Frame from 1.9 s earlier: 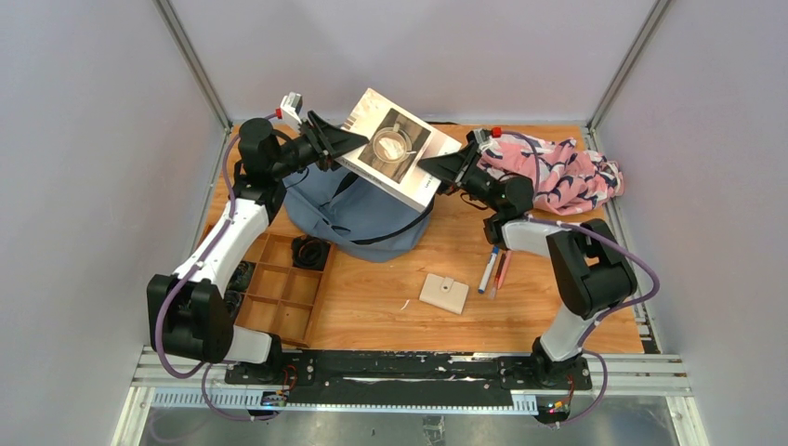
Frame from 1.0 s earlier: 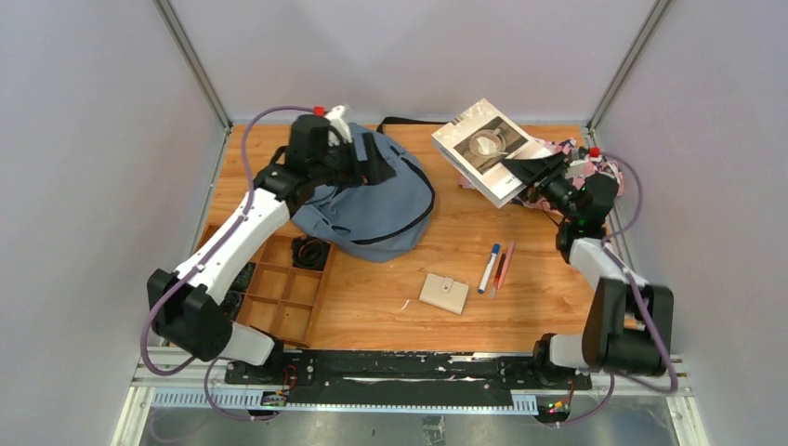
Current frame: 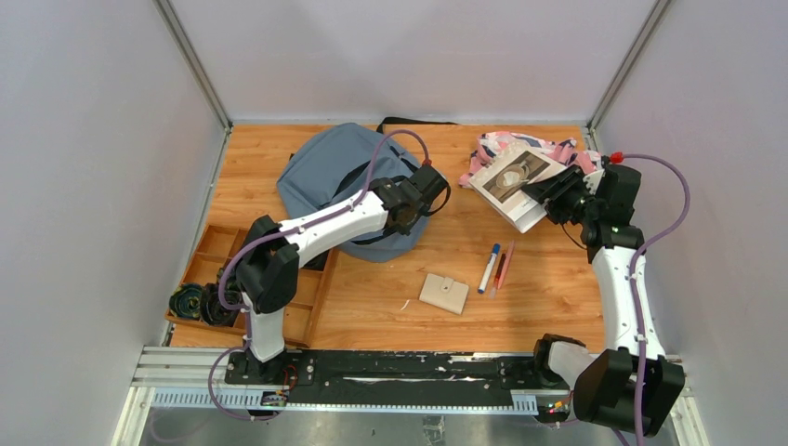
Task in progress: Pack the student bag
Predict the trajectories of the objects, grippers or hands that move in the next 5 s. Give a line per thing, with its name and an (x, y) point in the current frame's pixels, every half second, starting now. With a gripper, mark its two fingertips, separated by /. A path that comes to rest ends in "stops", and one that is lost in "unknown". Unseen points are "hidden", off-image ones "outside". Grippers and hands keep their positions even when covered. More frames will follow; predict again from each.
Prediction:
white book with coffee cover: (518, 184) (515, 185) (479, 188) (423, 196) (398, 193) (381, 198) (381, 200) (383, 202) stops
blue-gray backpack: (355, 191) (356, 191) (361, 193) (361, 193) (367, 195) (368, 198) (369, 198) (369, 198) (371, 199) stops
robot's left gripper: (393, 218)/(398, 222) (393, 201)/(393, 201) (373, 155)/(373, 155) (371, 149)/(371, 149) (375, 146)/(375, 146) (378, 151)/(378, 151) (376, 151)/(376, 151) (377, 151)/(377, 151) (378, 153)/(378, 153) (381, 162)/(381, 162) (410, 200)/(432, 207)
robot's right gripper: (524, 187)/(531, 197) (522, 188)/(529, 198) (494, 193)/(498, 200) (439, 199)/(443, 206) (408, 195)/(412, 202) (367, 181)/(382, 194) (384, 197)/(407, 209) (402, 213)/(420, 221) (388, 212)/(392, 214) (399, 206)/(415, 213) (492, 235)/(513, 243)

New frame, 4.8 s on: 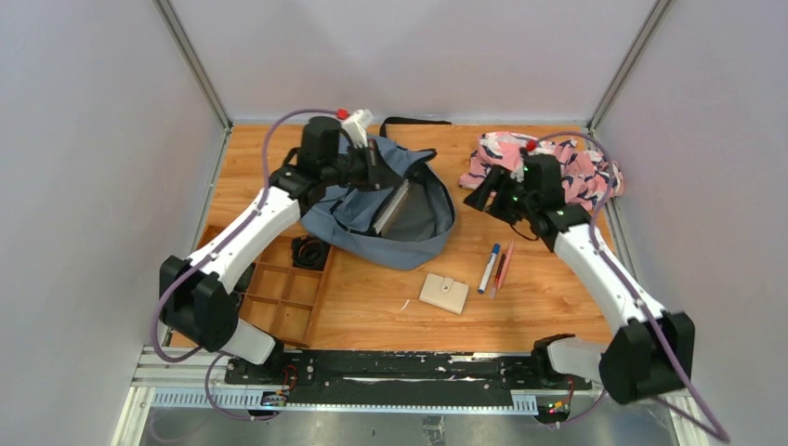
robot's left gripper: (402, 181)/(403, 181) (392, 177)/(418, 188) (322, 226)/(344, 224) (333, 223)/(347, 219) (341, 222)/(341, 222) (356, 224)/(356, 224) (375, 223)/(378, 223) (337, 217)/(362, 221) (351, 219)/(353, 219) (359, 210)/(360, 210) (340, 221)/(354, 221)
robot's right gripper: (464, 201)/(484, 209) (494, 247)/(512, 252) (422, 237)/(439, 232) (418, 237)/(436, 232) (415, 236)/(432, 232) (416, 239)/(433, 235) (420, 239)/(438, 237) stops

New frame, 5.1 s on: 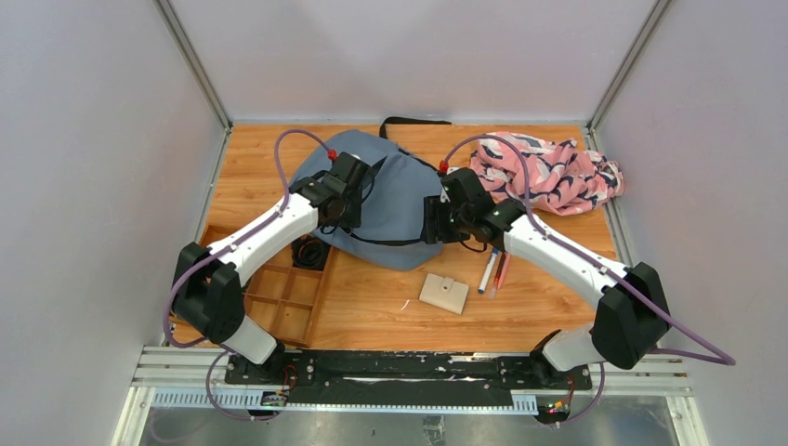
blue-gray backpack: (368, 200) (371, 199) (374, 198) (380, 198) stops
robot's left gripper: (342, 221)/(353, 221) (351, 223)/(351, 223) (377, 227)/(377, 227) (388, 220)/(400, 225) (328, 208)/(343, 206) (339, 237)/(358, 232) (350, 236)/(369, 229) (360, 235)/(377, 226) (361, 237)/(379, 228) stops
robot's right gripper: (423, 236)/(441, 234) (423, 236)/(441, 234) (427, 232)/(446, 231) (428, 237)/(447, 237) (391, 219)/(410, 217) (387, 243)/(402, 241) (392, 244)/(397, 243) (393, 240)/(401, 240) (397, 235)/(407, 236) (392, 242)/(401, 243) (390, 241)/(397, 242)

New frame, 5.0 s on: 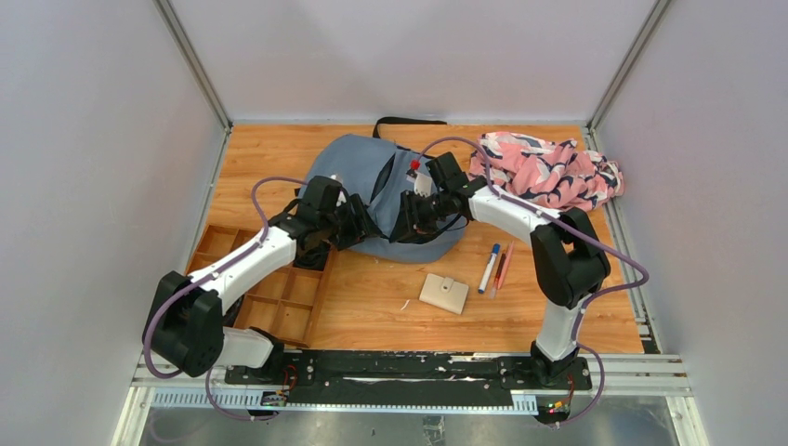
robot's left gripper: (363, 242)/(381, 232) (362, 242)/(380, 232) (359, 240)/(377, 230) (356, 236)/(376, 226) (364, 237)/(380, 226) (369, 234)/(378, 227) (368, 232)/(384, 220) (360, 233)/(374, 216) (373, 246)/(387, 230) (378, 241)/(387, 230) (380, 234)/(380, 234)
robot's right gripper: (390, 241)/(397, 242) (389, 237)/(393, 238) (391, 236)/(391, 236) (397, 226)/(397, 226) (400, 226)/(400, 226) (404, 234)/(404, 234) (407, 237)/(407, 237) (407, 238)/(407, 238) (405, 241)/(405, 241) (408, 242)/(408, 242) (418, 232)/(418, 232)

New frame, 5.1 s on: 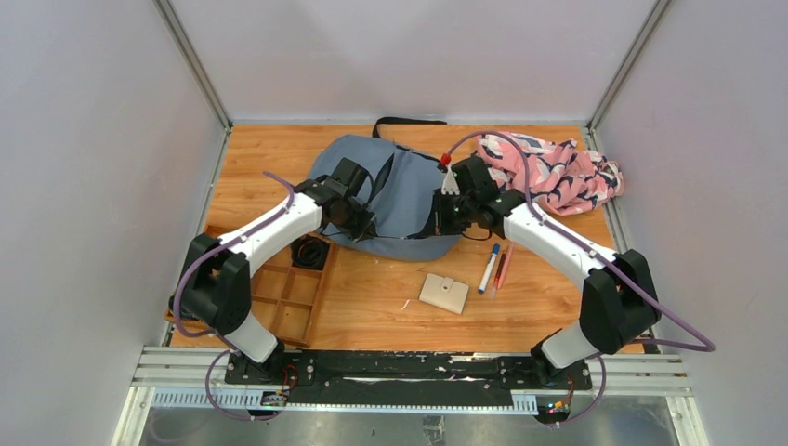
robot's left gripper: (373, 234)/(373, 234) (354, 225)/(354, 225) (357, 208)/(357, 208) (329, 201)/(344, 194) (341, 219)/(371, 209) (371, 243)/(395, 231) (381, 236)/(381, 236) (369, 244)/(369, 244) stops
robot's right gripper: (424, 232)/(424, 232) (456, 223)/(456, 223) (465, 224)/(465, 224) (431, 244)/(431, 244) (424, 235)/(424, 235) (435, 229)/(435, 229) (446, 226)/(446, 226) (469, 221)/(469, 221) (425, 229)/(441, 228) (422, 236)/(428, 237) (433, 233)/(433, 233)

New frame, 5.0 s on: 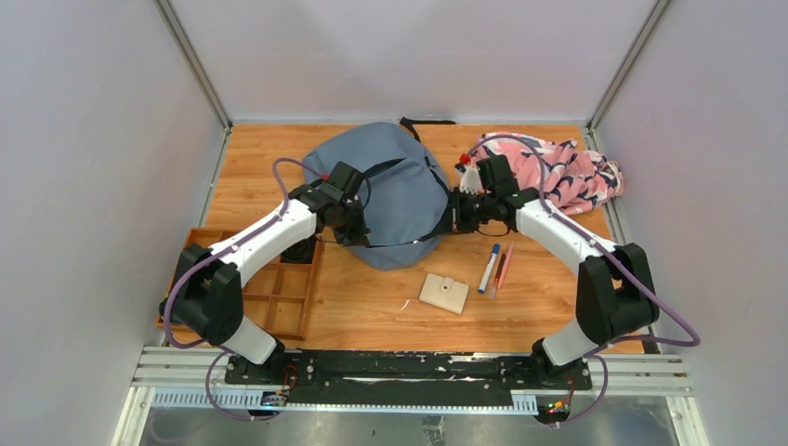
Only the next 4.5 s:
robot's left gripper: (366, 243)/(366, 243) (342, 227)/(344, 227) (377, 217)/(401, 228) (405, 222)/(425, 245) (413, 240)/(413, 240) (402, 239)/(402, 239) (409, 220)/(430, 242) (422, 237)/(422, 237) (407, 258)/(407, 258) (399, 267)/(399, 267)
robot's right gripper: (435, 232)/(435, 232) (454, 219)/(454, 219) (440, 225)/(440, 225) (439, 224)/(439, 224) (446, 219)/(446, 219) (452, 212)/(452, 212) (453, 208)/(453, 208) (456, 207)/(456, 207) (457, 193)/(457, 193) (447, 176)/(447, 176)

